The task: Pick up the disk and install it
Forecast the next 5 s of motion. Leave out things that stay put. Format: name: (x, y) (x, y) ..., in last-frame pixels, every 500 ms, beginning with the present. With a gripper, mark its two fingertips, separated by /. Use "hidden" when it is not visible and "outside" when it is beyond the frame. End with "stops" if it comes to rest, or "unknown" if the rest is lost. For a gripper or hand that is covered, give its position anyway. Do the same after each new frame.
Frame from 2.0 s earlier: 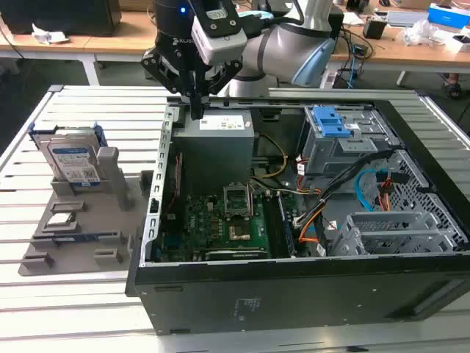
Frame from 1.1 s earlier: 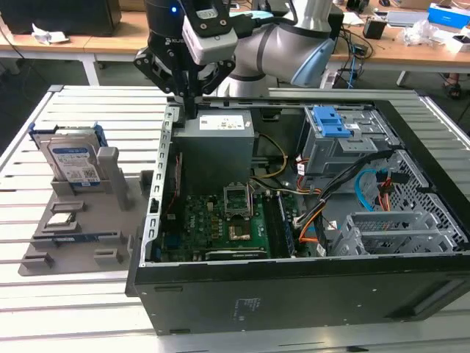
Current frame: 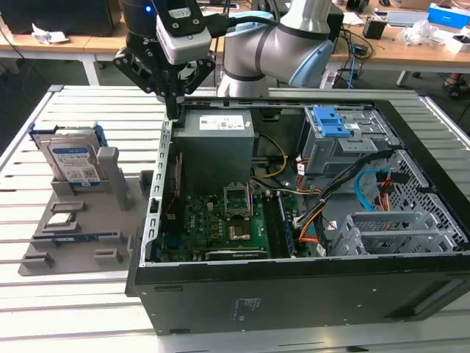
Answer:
black two-finger gripper: (170, 119)/(175, 118) (165, 119)/(171, 118) (159, 119)/(165, 118) (152, 119)/(158, 118) (145, 119)/(151, 118) (139, 119)/(145, 118) (133, 119)/(139, 118) (125, 119)/(131, 118) (118, 119)/(124, 118) (113, 119)/(119, 118) (109, 119)/(115, 118)

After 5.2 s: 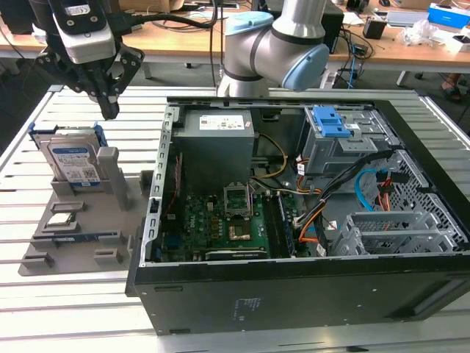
black two-finger gripper: (108, 119)/(114, 118) (103, 119)/(109, 118) (98, 119)/(104, 118) (92, 119)/(98, 118) (84, 119)/(90, 118) (76, 119)/(82, 118) (68, 119)/(74, 118) (63, 119)/(69, 118) (58, 119)/(64, 118) (53, 119)/(58, 118) (44, 119)/(49, 118)

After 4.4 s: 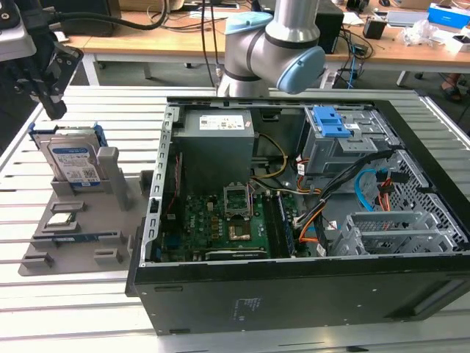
black two-finger gripper: (54, 119)/(60, 118) (45, 119)/(51, 118) (36, 119)/(42, 118) (29, 119)/(35, 118) (23, 119)/(29, 118) (17, 119)/(22, 118) stops

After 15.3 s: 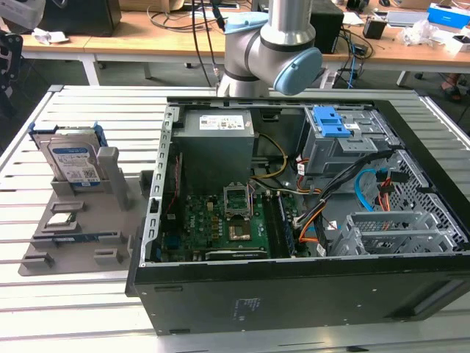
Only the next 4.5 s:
black two-finger gripper: (9, 114)/(10, 118) (9, 114)/(10, 118) (10, 114)/(10, 118) (11, 114)/(9, 118) (12, 114)/(9, 118) (12, 114)/(9, 118) (13, 114)/(10, 118) (15, 114)/(12, 118) (17, 114)/(15, 118) (19, 114)/(16, 118)

